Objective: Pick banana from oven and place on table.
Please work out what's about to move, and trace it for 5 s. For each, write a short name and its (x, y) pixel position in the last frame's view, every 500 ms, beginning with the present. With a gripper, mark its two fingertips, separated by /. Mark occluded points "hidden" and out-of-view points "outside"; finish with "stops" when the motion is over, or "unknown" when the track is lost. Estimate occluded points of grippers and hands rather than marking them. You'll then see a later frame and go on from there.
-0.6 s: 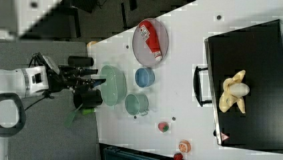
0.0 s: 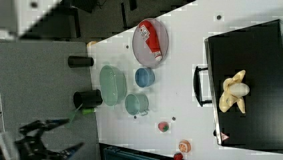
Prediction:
plush peeled banana: (233, 92) (233, 92) (233, 92) (233, 92) (231, 88) (228, 83) (197, 84) (142, 88) (142, 94) (143, 99) (152, 101)
black two-finger gripper: (69, 120)/(84, 144) (116, 111)/(133, 136) (162, 101)/(181, 127) (208, 91)/(230, 119) (215, 89)/(230, 108) (219, 86)/(228, 96) (192, 87)/(197, 92) (140, 91)/(144, 95) (141, 96)/(145, 99) (144, 101)/(147, 103) (148, 100)/(154, 104)

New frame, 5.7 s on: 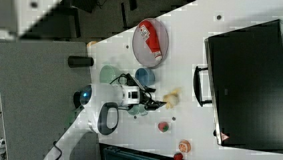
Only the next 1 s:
black two-finger gripper: (156, 90)/(167, 103) (119, 85)/(131, 100) (97, 81)/(109, 98)

